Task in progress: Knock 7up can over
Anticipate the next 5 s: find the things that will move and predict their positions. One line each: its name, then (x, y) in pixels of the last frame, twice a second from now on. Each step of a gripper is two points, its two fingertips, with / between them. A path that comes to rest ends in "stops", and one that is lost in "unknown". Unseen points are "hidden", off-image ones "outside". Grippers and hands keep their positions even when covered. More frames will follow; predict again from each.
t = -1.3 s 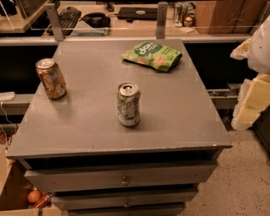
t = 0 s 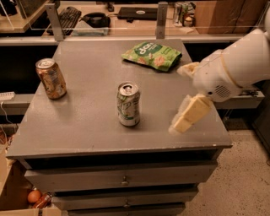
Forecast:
green and silver 7up can: (129, 104) (129, 104) (129, 104) (130, 102) (136, 97) (147, 89) (153, 89) (153, 92) (149, 92) (137, 100) (124, 108)
robot gripper: (173, 130)/(178, 71) (149, 128)/(158, 72) (132, 125)/(144, 74) (121, 115)/(129, 82) (125, 104)/(134, 80) (138, 99)/(141, 74) (144, 101)/(146, 77) (144, 103)/(145, 80) (142, 105)/(143, 78) (145, 112)/(144, 71) (147, 118)/(146, 63)

